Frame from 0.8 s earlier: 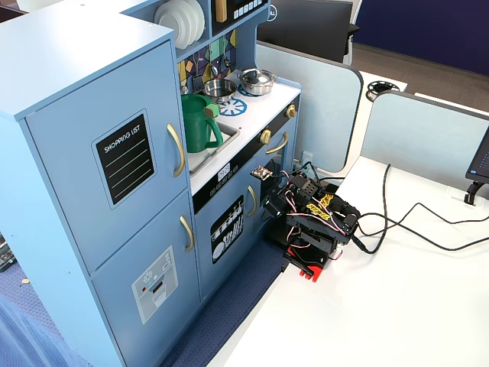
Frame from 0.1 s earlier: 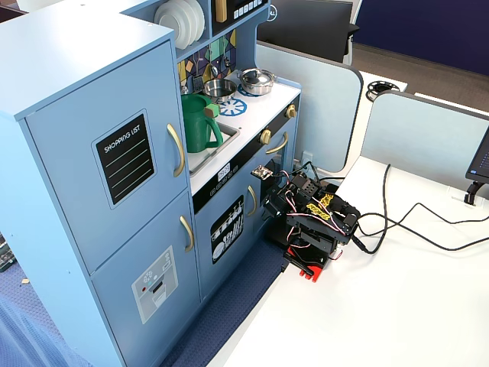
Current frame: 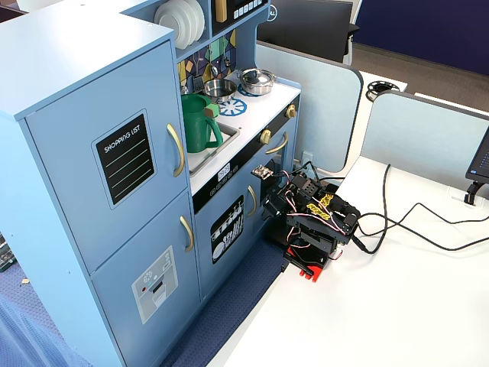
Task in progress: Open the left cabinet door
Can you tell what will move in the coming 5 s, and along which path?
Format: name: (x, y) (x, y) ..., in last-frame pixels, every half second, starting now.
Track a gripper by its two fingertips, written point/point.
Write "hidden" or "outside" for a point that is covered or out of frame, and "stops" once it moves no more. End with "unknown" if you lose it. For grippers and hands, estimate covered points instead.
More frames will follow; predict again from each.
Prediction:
blue cabinet door with shopping list: (117, 151) (117, 151) (117, 151) (118, 152) (119, 153) (125, 156) (132, 161) (137, 166) (142, 172) (145, 175) (145, 176)
black robot gripper: (261, 217)/(264, 220) (237, 196)/(234, 202) (200, 164)/(197, 175) (190, 163)/(189, 177) (180, 162)/(181, 179) (188, 161)/(190, 180) (208, 161)/(210, 181) (208, 169)/(211, 189) (208, 177)/(212, 197) (205, 174)/(208, 192) (218, 181)/(219, 191)

